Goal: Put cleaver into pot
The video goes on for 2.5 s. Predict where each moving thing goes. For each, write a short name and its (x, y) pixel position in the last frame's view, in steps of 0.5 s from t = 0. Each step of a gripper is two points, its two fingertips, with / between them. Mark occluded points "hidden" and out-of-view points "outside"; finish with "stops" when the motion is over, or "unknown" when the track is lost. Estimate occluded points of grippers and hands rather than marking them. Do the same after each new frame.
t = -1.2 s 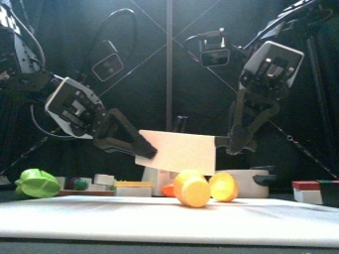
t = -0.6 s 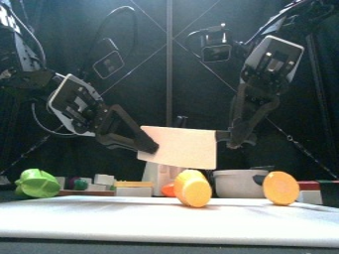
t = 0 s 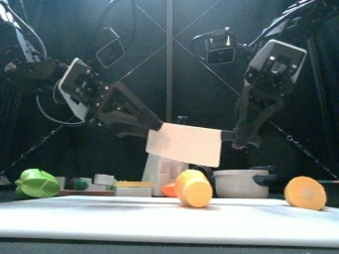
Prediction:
toy cleaver: (192, 143) (207, 143) (223, 148) (240, 153) (244, 159) (248, 168)
left gripper: (161, 125)/(158, 135) (153, 101)/(154, 116) (152, 104)/(153, 118) (151, 106)/(152, 119) stops
right gripper: (237, 147)/(242, 146) (250, 143)/(254, 142) (260, 145)/(263, 143) (270, 146)/(272, 144) (270, 152)/(272, 150) (269, 156)/(271, 154)

